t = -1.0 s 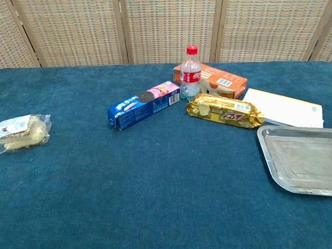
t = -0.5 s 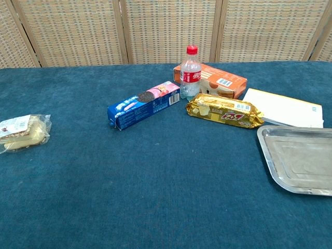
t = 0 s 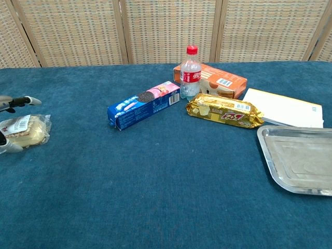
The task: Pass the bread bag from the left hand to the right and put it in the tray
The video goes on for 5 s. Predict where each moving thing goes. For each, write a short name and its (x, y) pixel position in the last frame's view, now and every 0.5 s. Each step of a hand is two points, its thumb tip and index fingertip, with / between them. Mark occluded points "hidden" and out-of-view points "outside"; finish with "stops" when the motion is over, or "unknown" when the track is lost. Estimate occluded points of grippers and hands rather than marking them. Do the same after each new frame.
bread in clear plastic bag: (23, 133) (48, 120) (106, 129) (169, 167) (169, 167) (169, 167) (169, 166) (168, 163) (185, 140) (258, 114) (320, 143)
left robot hand: (21, 149)/(40, 103) (54, 131)/(70, 98) (111, 138)/(132, 103) (139, 149)/(173, 90) (50, 94)/(77, 29) outside outside outside outside outside outside
right robot hand: outside outside outside outside outside (271, 170)/(192, 134) (209, 182)/(134, 162) (186, 178)/(122, 158) (194, 152)/(163, 139) (267, 125)/(237, 111) (330, 151)/(297, 139)

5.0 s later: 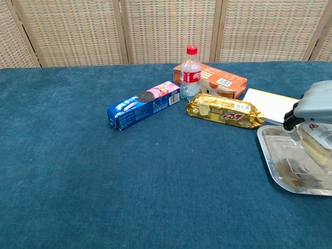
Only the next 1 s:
bread in clear plastic bag: (320, 143) (313, 151) (313, 151)
right robot hand: (330, 151)/(297, 139) (331, 134)/(271, 101) outside

